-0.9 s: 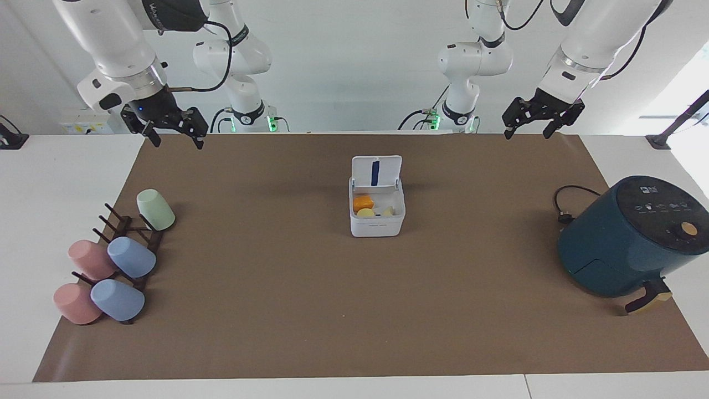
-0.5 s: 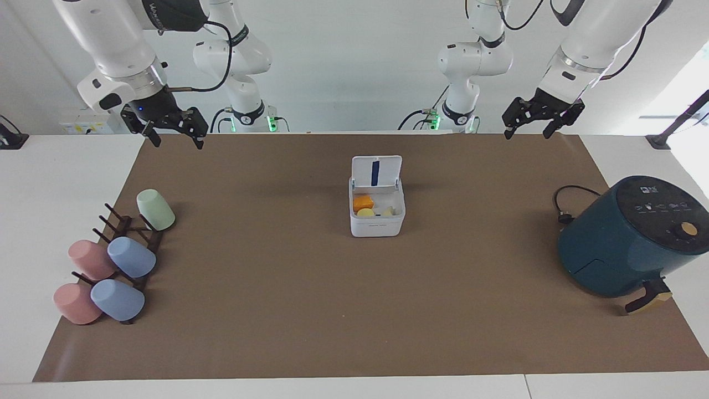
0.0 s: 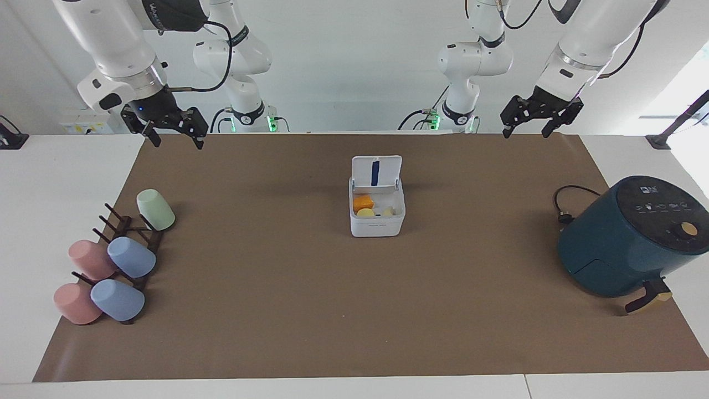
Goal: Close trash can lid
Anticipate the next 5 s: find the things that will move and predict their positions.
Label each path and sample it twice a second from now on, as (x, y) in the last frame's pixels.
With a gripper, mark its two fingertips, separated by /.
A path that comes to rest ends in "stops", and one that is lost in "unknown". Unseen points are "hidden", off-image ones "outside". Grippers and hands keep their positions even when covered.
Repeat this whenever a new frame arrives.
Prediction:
white trash can lid: (376, 171) (376, 171) (376, 171) (376, 171) (376, 171) (377, 175) (377, 183) (377, 194) stops
right gripper: (506, 137)/(545, 136) (492, 139)/(522, 139) (429, 141)/(440, 141) (385, 143)/(388, 143) (380, 157)/(383, 157) (381, 165)/(384, 165) (381, 186)/(384, 186) (379, 197)/(382, 197) stops

